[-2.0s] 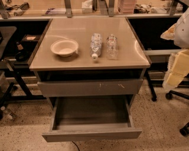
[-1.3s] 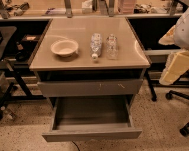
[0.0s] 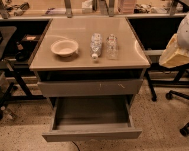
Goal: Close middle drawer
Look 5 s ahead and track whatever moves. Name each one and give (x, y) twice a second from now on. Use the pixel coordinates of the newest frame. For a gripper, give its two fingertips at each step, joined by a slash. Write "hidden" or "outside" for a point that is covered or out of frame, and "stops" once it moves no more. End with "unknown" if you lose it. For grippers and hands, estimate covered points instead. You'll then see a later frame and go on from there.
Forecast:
robot gripper: (160, 64)/(160, 60) (168, 83)/(167, 79) (172, 106)/(172, 102) (171, 122)/(171, 118) (170, 131)/(169, 126) (164, 146)/(163, 144) (157, 150)/(156, 150) (148, 150)/(147, 150) (139, 150)/(138, 150) (134, 150)/(134, 150) (129, 150)/(128, 150)

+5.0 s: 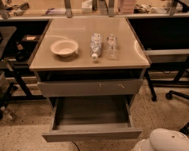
grey drawer: (92, 121) (92, 121) (92, 121) (92, 121) (92, 121) (92, 121) (92, 121) (92, 118) (92, 115) (92, 113) (92, 113)
robot gripper: (129, 150)/(128, 150) (122, 150)/(122, 150) (116, 150)/(117, 147) (113, 145)/(114, 143) (110, 141)/(111, 139) (110, 139)/(111, 137) (110, 139)/(111, 137) (109, 144)/(113, 132) (109, 148)/(116, 127) (109, 149)/(117, 126) (109, 144)/(113, 132)

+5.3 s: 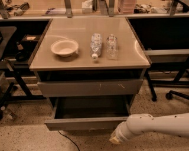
grey drawer: (92, 113) (92, 113) (91, 112) (91, 111) (91, 111) (91, 107) stops
robot gripper: (110, 140)/(111, 135) (107, 133)/(108, 130) (106, 128)/(107, 126) (105, 126)/(106, 124) (105, 126)/(106, 124) (104, 136)/(111, 115) (104, 139)/(113, 112) (104, 133)/(110, 117) (105, 127)/(107, 122) (104, 124)/(105, 122) (103, 122)/(104, 119)

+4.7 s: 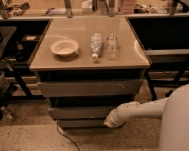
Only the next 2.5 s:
robot gripper: (104, 124)/(105, 121) (102, 120)/(104, 118) (101, 118)/(103, 116) stops

